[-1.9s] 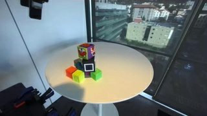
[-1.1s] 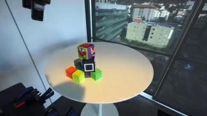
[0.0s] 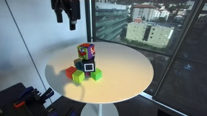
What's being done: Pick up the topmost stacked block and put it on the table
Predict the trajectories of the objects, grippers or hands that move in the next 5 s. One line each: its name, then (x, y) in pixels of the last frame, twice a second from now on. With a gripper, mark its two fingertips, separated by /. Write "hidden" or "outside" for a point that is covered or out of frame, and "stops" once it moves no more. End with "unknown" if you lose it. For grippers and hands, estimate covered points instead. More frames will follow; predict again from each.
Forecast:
gripper: (72, 30)/(60, 24) (79, 32)/(68, 27) (83, 36)/(72, 32) (86, 41)/(76, 38) (87, 43)/(77, 40) (87, 43)/(77, 40) (87, 45)/(77, 42) (88, 46)/(79, 43) (89, 47)/(80, 44) (92, 48)/(82, 46) (91, 51)/(83, 49)

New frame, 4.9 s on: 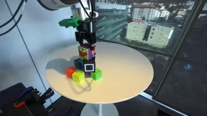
colorful purple and green picture block: (87, 52) (88, 52) (81, 50) (73, 48) (66, 46) (65, 48) (64, 49) (64, 51) (65, 53) (66, 56) (67, 59)
gripper: (92, 50)/(83, 49) (90, 50)/(85, 49) (86, 45)/(81, 44) (77, 43)/(72, 42) (68, 45)/(63, 44) (66, 48)/(62, 47) (66, 48)/(62, 47) (66, 50)/(62, 48) (67, 52)/(63, 51) (68, 55)/(64, 54) (69, 57)/(64, 56)

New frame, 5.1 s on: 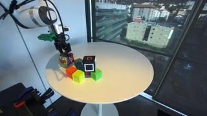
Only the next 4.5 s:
gripper: (69, 57)/(63, 55) (70, 55)/(63, 53) (68, 52)/(61, 50) (68, 49)/(60, 48) (67, 46)/(60, 45) (64, 41)/(55, 40) (60, 32)/(50, 31) (58, 23)/(47, 21) (57, 16)/(46, 15) (57, 16)/(46, 15)

